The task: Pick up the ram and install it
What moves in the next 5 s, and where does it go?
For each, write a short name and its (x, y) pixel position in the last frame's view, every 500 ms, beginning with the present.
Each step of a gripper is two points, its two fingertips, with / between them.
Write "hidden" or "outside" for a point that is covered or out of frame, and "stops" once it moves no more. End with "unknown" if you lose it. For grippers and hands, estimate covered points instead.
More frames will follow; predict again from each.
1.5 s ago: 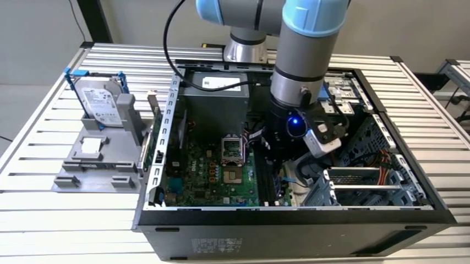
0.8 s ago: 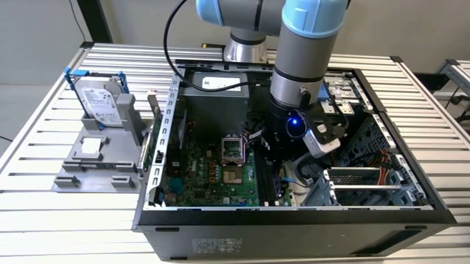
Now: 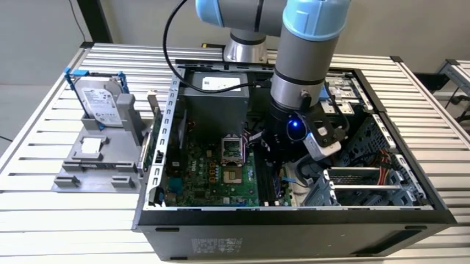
gripper: (275, 172)/(275, 172) (275, 172)/(275, 172) (275, 172)/(275, 172) (275, 172)/(275, 172) (274, 172)/(274, 172) (274, 171)/(274, 171) (274, 171)/(274, 171) (274, 171)/(274, 171) (274, 171)/(274, 171) (295, 168)/(255, 167) (297, 164)/(255, 162)

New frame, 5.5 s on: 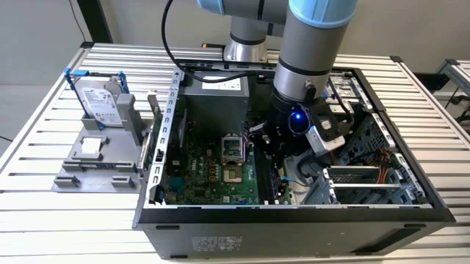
gripper: (298, 162)/(256, 160) (275, 165)/(275, 165) (275, 165)/(275, 165) (275, 165)/(275, 165) (275, 165)/(275, 165) (274, 160)/(274, 160) stops

